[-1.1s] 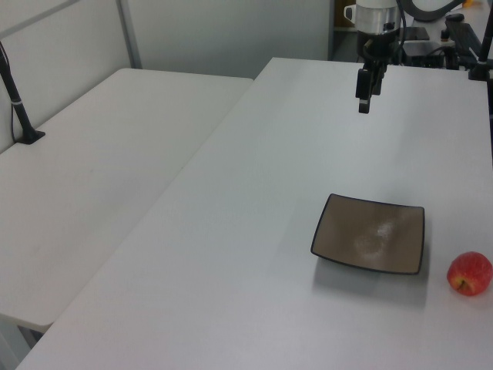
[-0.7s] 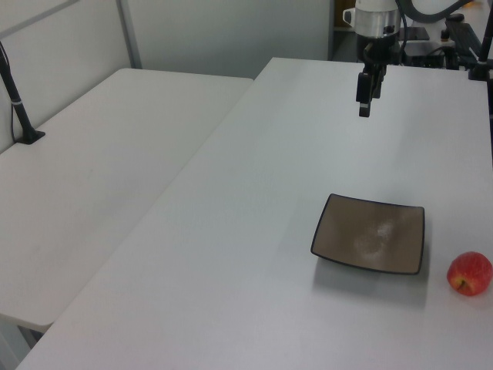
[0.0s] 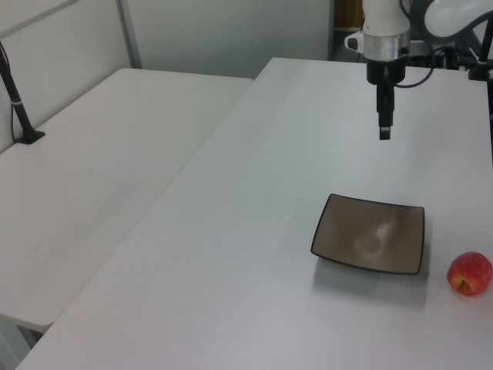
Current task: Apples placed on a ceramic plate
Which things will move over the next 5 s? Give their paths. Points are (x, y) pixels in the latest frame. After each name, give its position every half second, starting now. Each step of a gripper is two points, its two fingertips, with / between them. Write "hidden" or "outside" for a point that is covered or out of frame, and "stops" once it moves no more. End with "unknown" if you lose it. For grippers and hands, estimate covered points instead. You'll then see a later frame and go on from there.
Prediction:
red apple: (470, 274) (470, 274) (470, 274) (470, 274) (470, 274) (470, 274) (470, 274) (474, 276) (472, 273) (459, 245) (425, 214)
gripper: (384, 119)/(384, 138) (406, 151)/(424, 175) (439, 193)/(476, 217) (462, 221)/outside (456, 240)/outside (460, 250)/outside (460, 254)/outside (464, 259)/outside (464, 259)/outside (462, 230)/(491, 245) (416, 192)/(437, 208)

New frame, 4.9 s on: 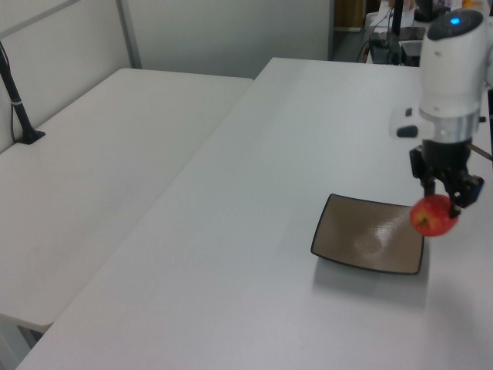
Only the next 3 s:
red apple: (434, 215) (400, 212) (368, 222) (359, 233) (362, 237) stops
gripper: (428, 198)/(451, 213) (391, 193)/(409, 209) (384, 189)/(412, 214) (381, 184)/(405, 209) (377, 150)/(384, 174) (372, 113)/(367, 132) (374, 116)/(364, 133)

